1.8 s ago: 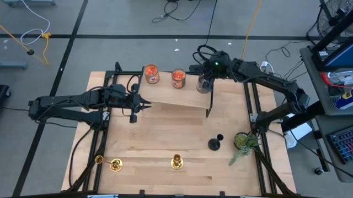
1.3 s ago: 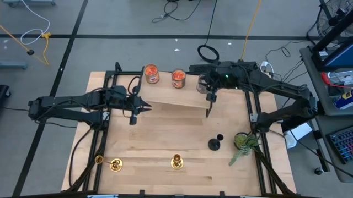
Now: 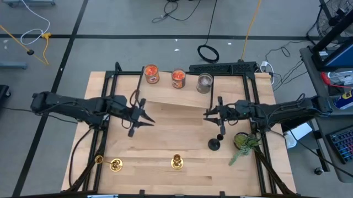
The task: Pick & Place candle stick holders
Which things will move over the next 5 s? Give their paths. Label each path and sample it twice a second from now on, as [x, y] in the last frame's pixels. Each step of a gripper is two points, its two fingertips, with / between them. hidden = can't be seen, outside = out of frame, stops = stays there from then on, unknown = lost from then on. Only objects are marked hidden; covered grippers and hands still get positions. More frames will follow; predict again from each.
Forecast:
robot's left gripper: [155, 123]/[154, 126] [165, 136]/[161, 143] [169, 140]/[164, 147] [159, 137]/[154, 144] [145, 132]/[140, 139] [143, 131]/[138, 139] [136, 145]/[129, 151] [127, 153]/[118, 156] [117, 158]/[107, 159] [110, 159]/[101, 158] [111, 164]/[102, 163]

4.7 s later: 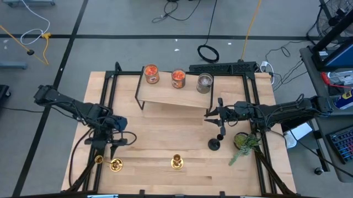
tall gold candlestick holder: [110, 163] [110, 163] [110, 163] [110, 163] [110, 163] [110, 163] [110, 163] [119, 155] [129, 146] [138, 137] [143, 130]
robot's left gripper: [110, 160]/[101, 160] [112, 165]/[102, 165] [109, 167]/[99, 167] [109, 168]/[99, 168] [110, 168]/[100, 168] [110, 168]/[100, 168] [110, 166]/[102, 166] [108, 166]/[108, 166] [122, 156]/[121, 156] [137, 139]/[137, 139] [144, 127]/[144, 127]

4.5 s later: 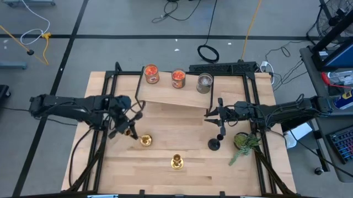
tall gold candlestick holder: [138, 137] [143, 130] [147, 124] [151, 105] [144, 90] [144, 86] [145, 84] stops
robot's left gripper: [137, 139]/[137, 139] [144, 127]/[144, 127] [147, 120]/[146, 121] [150, 100]/[150, 100] [145, 82]/[145, 82] [145, 80]/[145, 80] [147, 77]/[147, 78] [146, 76]/[147, 76] stops

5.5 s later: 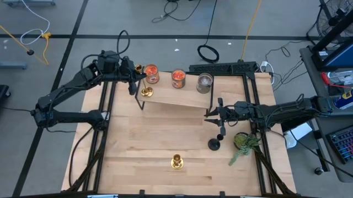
shorter gold candlestick holder: [177, 162] [177, 162] [177, 162] [177, 162] [177, 162] [177, 162] [177, 162] [177, 162] [178, 160] [178, 158] [177, 142]
robot's left gripper: [146, 75]/[146, 76] [146, 75]/[146, 76] [144, 71]/[146, 77] [138, 76]/[140, 84] [135, 99]/[134, 107] [145, 117]/[141, 125] [161, 133]/[157, 141] [174, 152]/[167, 159] [184, 155]/[179, 162] [183, 158]/[182, 160] [180, 135]/[180, 136]
robot's right gripper: [204, 119]/[204, 115] [203, 115]/[203, 111] [203, 115]/[203, 110] [206, 117]/[205, 112] [206, 124]/[205, 118] [209, 135]/[207, 130] [210, 136]/[206, 129] [210, 136]/[206, 129] [209, 136]/[205, 129] [207, 136]/[203, 129] [204, 131]/[201, 124]

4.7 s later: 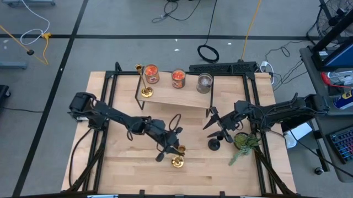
tall gold candlestick holder: [143, 82] [143, 82] [143, 82] [143, 82] [143, 82] [143, 82] [143, 82] [141, 82] [137, 82] [135, 83] [133, 84]
shorter gold candlestick holder: [179, 157] [176, 133] [172, 109] [169, 85] [173, 88] stops
robot's left gripper: [184, 155]/[184, 156] [173, 112]/[173, 112] [170, 83]/[170, 83] [171, 77]/[171, 78] [170, 77]/[171, 80] [170, 76]/[172, 82] [169, 77]/[170, 83] [162, 78]/[163, 84] [154, 77]/[156, 83] [152, 78]/[154, 84] [144, 89]/[144, 96]
robot's right gripper: [207, 136]/[203, 129] [202, 126]/[200, 118] stops

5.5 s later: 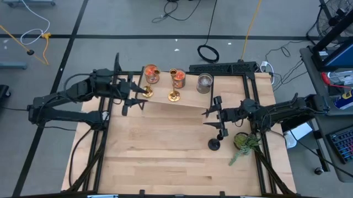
tall gold candlestick holder: [152, 83] [139, 79] [144, 78] stops
robot's left gripper: [149, 93]/[148, 100] [144, 83]/[146, 90] [139, 83]/[142, 89] [146, 83]/[149, 89] [144, 84]/[147, 90] [143, 99]/[143, 106] stops
robot's right gripper: [203, 122]/[201, 114] [203, 123]/[201, 115] [203, 122]/[201, 114] [203, 123]/[201, 114] [203, 123]/[201, 115] [213, 143]/[208, 137] [216, 150]/[210, 144] [218, 148]/[213, 141] [219, 147]/[214, 140] [218, 145]/[213, 138] [214, 144]/[210, 138]

